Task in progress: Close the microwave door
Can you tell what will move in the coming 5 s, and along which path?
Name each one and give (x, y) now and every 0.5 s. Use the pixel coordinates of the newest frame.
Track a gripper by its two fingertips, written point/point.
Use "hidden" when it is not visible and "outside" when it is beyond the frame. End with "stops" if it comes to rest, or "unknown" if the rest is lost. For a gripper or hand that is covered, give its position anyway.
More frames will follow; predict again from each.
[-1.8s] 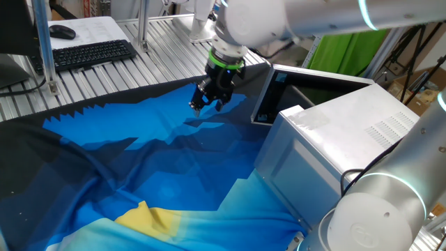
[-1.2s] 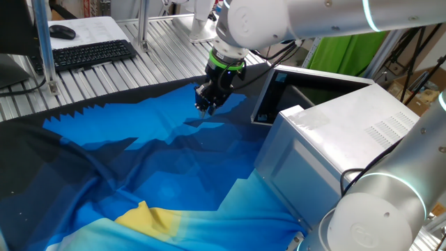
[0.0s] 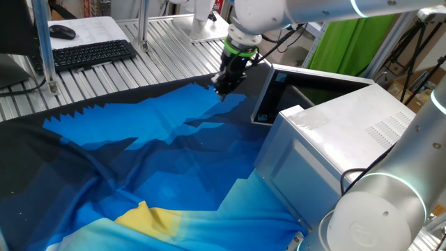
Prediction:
gripper: (221, 99)/(221, 99) (226, 88)/(226, 88) (226, 89)/(226, 89) (226, 88)/(226, 88) (226, 88)/(226, 88) (231, 85)/(231, 85) (238, 73)/(238, 73) (251, 70)/(251, 70) (259, 74)/(259, 74) (261, 77)/(261, 77) (261, 86)/(261, 86)

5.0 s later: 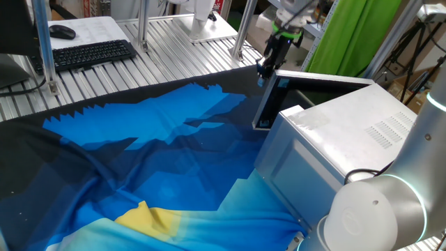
microwave door: (309, 104) (310, 106) (310, 108) (310, 108) (311, 109) (312, 110) (313, 112) stops
gripper: (261, 84)/(261, 84) (261, 91)/(261, 91) (260, 90)/(260, 90) (262, 88)/(262, 88) (266, 94)/(266, 94) (265, 98)/(265, 98) (265, 104)/(265, 104) (264, 106)/(264, 106) (266, 112)/(266, 112) stops

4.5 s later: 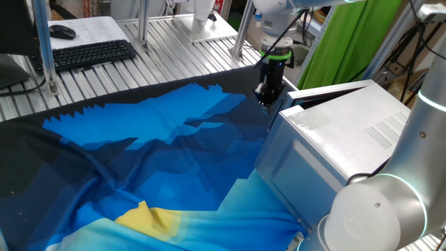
gripper: (266, 113)/(266, 113) (267, 112)/(267, 112) (267, 113)/(267, 113) (267, 113)/(267, 113) (272, 115)/(272, 115) (275, 121)/(275, 121) (278, 129)/(278, 129) (274, 125)/(274, 125) (259, 123)/(259, 123) (245, 128)/(245, 128) (229, 145)/(229, 145)

